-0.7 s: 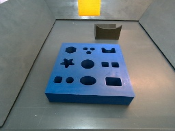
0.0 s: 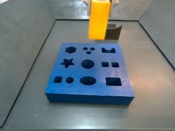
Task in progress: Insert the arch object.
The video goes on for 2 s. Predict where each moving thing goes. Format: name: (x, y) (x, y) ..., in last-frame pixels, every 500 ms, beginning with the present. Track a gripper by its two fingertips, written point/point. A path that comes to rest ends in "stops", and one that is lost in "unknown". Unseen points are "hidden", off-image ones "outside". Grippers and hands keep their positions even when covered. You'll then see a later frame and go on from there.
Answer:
yellow arch block: (99, 19) (106, 30) (113, 35) (112, 38) (110, 41)
robot gripper: (89, 15)/(110, 16) (97, 27)/(116, 29) (105, 33)/(123, 34) (104, 36)/(122, 37) (103, 39)/(120, 40)

